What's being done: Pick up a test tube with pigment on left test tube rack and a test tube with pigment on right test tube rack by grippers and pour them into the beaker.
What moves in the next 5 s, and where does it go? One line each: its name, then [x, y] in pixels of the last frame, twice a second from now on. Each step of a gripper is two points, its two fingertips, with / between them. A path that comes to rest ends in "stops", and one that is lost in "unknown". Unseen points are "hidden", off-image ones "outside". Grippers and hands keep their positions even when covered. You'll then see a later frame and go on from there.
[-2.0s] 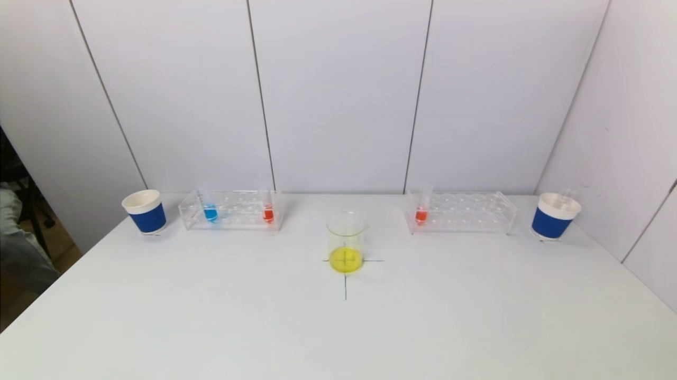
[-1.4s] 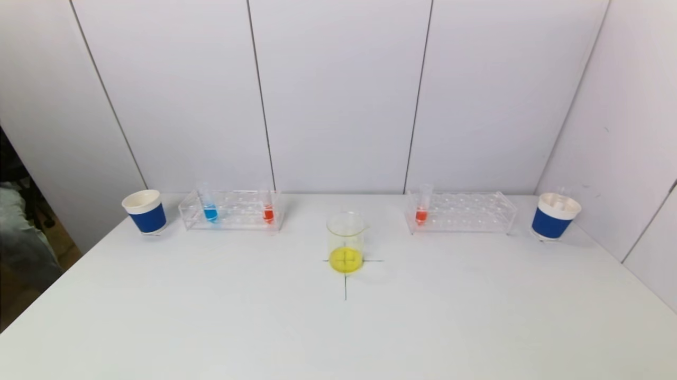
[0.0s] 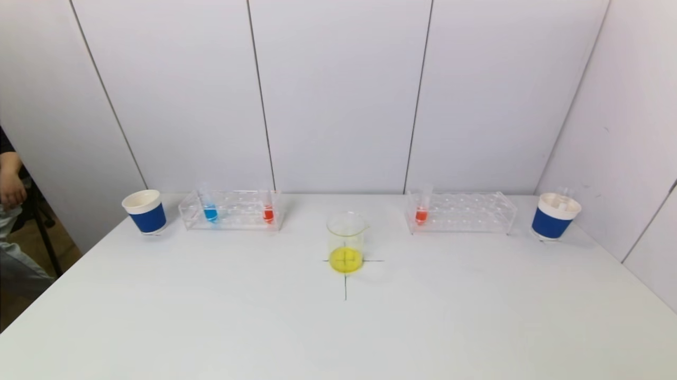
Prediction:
robot's left gripper: outside outside outside outside [11, 150]/[94, 151] [124, 144]/[188, 148] [178, 159]/[232, 161] [208, 173]/[257, 175] [221, 183]/[267, 184] [234, 188]/[277, 189] [241, 192]/[282, 193]

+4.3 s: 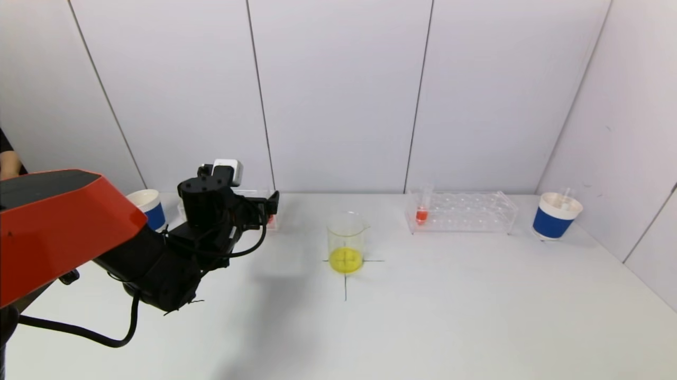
robot's left gripper: [228, 188]/[273, 188] [238, 190]/[280, 191] [242, 193]/[283, 193] [242, 192]/[282, 192] [241, 192]/[281, 192] [242, 191]/[282, 190] [243, 188]/[283, 188] [241, 186]/[281, 186] [242, 187]/[281, 187] stops

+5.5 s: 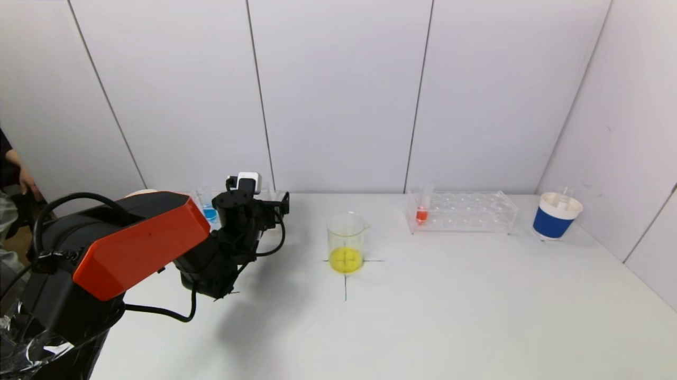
test tube with red pigment: [268, 205] [268, 205] [268, 205] [267, 204] [267, 203] [265, 200] [263, 191] [258, 173] [261, 157] [270, 145] [284, 141]
robot's left gripper: [245, 189]/[284, 189] [245, 189]/[284, 189] [247, 188]/[281, 188] [259, 188]/[269, 188] [259, 188]/[269, 188] [259, 185]/[268, 185] [256, 176]/[266, 176] [252, 160]/[262, 160] [247, 137]/[258, 137] [263, 118]/[274, 122] [289, 119]/[299, 125]

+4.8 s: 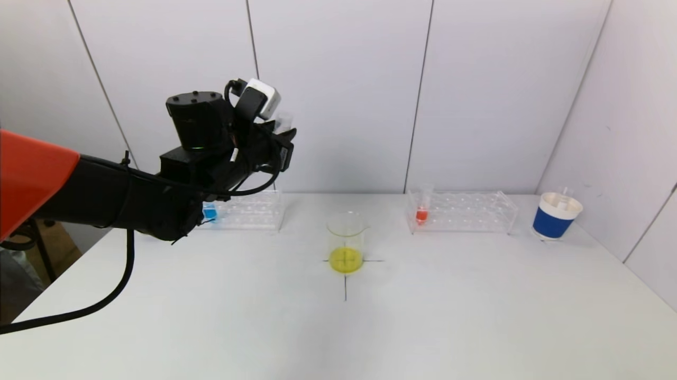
test tube with red pigment: [275, 137] [297, 147] [316, 160] [329, 169] [333, 174] [332, 181] stops
robot's left gripper: [278, 117]/[289, 122] [306, 127]/[315, 135] [329, 140]/[335, 151] [344, 155]/[348, 167] [347, 159]/[350, 172] [342, 167]/[344, 179] [343, 176]/[344, 187] stops

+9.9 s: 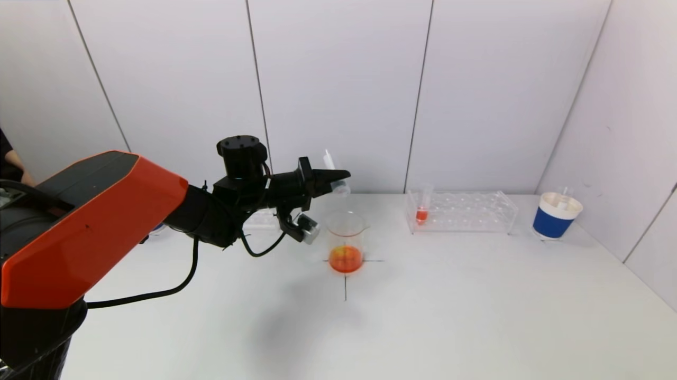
test tube with red pigment: [335, 174] [335, 174] [333, 179] [315, 146] [289, 121] [262, 104] [228, 82] [183, 75] [140, 88] [108, 112] [106, 127]
robot's left gripper: [348, 170]/[345, 176] [347, 169]/[345, 176] [345, 174]/[343, 182] [329, 130]/[333, 141] [301, 104]/[309, 113] [266, 87]/[278, 92] [225, 56]/[239, 59] [171, 52]/[185, 53] [123, 63]/[138, 64] [92, 93]/[106, 93] [100, 117]/[113, 116]

